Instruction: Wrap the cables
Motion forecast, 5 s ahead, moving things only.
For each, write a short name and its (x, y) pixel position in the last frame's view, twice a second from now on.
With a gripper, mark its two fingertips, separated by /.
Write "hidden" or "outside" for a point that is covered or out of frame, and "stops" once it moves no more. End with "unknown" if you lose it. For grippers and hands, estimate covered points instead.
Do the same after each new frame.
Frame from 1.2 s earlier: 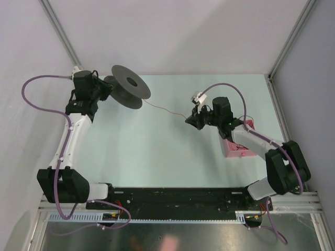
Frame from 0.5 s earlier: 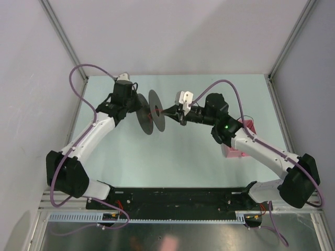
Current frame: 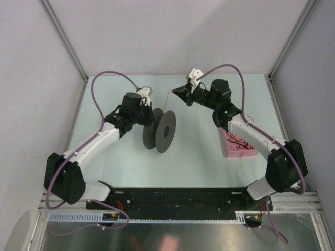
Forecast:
dark gray spool: (159, 130) (165, 124) (156, 101) (151, 90) (152, 92) (153, 93) (153, 93) (154, 93) (158, 92) (171, 88) (178, 83)
thin red cable: (166, 104) (178, 100) hidden hidden hidden hidden hidden hidden hidden hidden hidden
robot's left gripper: (155, 118)/(155, 118) (160, 111)/(160, 111) (141, 88)/(141, 88) (136, 88)/(136, 88) (140, 92)/(140, 92) (140, 93)/(140, 93) (140, 93)/(140, 93) (141, 93)/(141, 93) (142, 94)/(142, 94) (160, 85)/(160, 85) (169, 88)/(169, 88)
robot's right gripper: (173, 90)/(173, 90) (188, 93)/(188, 93) (181, 98)/(181, 98) (164, 101)/(164, 101) (157, 100)/(157, 100) (157, 101)/(157, 101) (157, 101)/(157, 101) (158, 101)/(158, 101) (160, 101)/(160, 101) (175, 95)/(175, 95) (183, 94)/(183, 94)

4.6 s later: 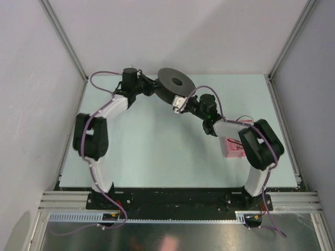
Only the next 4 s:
dark gray spool: (174, 86) (179, 83) (177, 78) (172, 79) (169, 82) stops
robot's left gripper: (163, 85)/(163, 85) (170, 87)/(170, 87) (169, 88)/(170, 87) (160, 94)/(163, 88) (155, 101)/(158, 92) (148, 96)/(153, 84) (137, 86)/(146, 78) (116, 74)/(133, 79) unknown
robot's right gripper: (178, 95)/(178, 95) (184, 91)/(184, 91) (184, 83)/(184, 83) (181, 82)/(181, 82) (183, 83)/(183, 83) (187, 92)/(188, 89) (197, 71)/(204, 62) (228, 63)/(248, 53) unknown

